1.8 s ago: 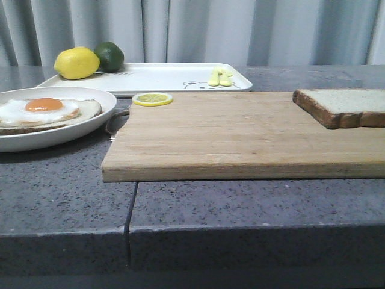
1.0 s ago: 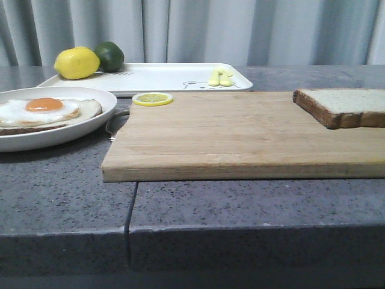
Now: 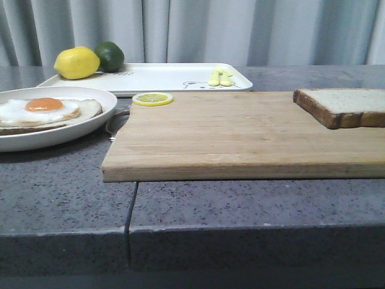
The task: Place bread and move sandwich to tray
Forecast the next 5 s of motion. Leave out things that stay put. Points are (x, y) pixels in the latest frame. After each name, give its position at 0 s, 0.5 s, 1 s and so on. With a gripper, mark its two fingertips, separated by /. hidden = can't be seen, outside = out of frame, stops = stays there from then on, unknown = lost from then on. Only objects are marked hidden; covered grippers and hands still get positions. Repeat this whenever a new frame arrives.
plain bread slice: (351, 107) (351, 107) (347, 107) (345, 107) (332, 24) (189, 1) (116, 15) (42, 50) (38, 88) (40, 93) (42, 99)
robot's right gripper: outside outside outside outside outside outside outside (90, 27)/(97, 37) (89, 64)/(96, 73) (90, 82)/(96, 90) (81, 73)/(101, 97)

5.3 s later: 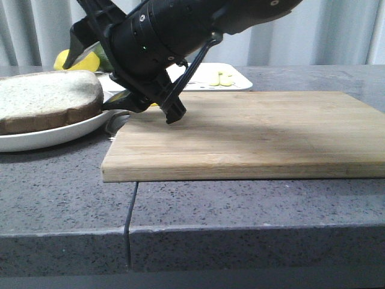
robot's right gripper: (77, 68)/(104, 102) outside/(130, 18) outside outside outside outside outside outside outside stops

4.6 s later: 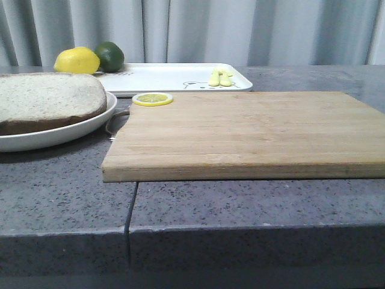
plain bread slice: (45, 103) (45, 103) (45, 103) (43, 103) (41, 96) (49, 52) (57, 9) (96, 4) (128, 11) (139, 41) (144, 53)
round white plate: (36, 119) (36, 119) (36, 119) (34, 119) (32, 111) (39, 66) (46, 22) (87, 17) (122, 25) (134, 56) (139, 66)
robot's left gripper: outside outside outside outside outside outside outside outside (92, 5)/(93, 4) (107, 32)/(108, 32) (117, 45)/(118, 44)

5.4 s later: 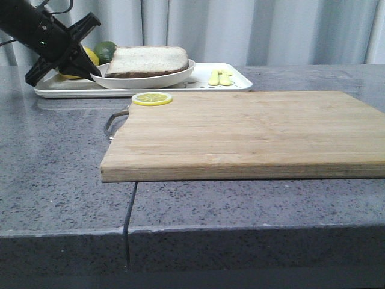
robot's left gripper: (118, 53)/(119, 53) (118, 54)/(118, 53) (115, 56)/(123, 47) (112, 59)/(122, 48) (94, 23)/(104, 11) outside outside outside outside outside outside

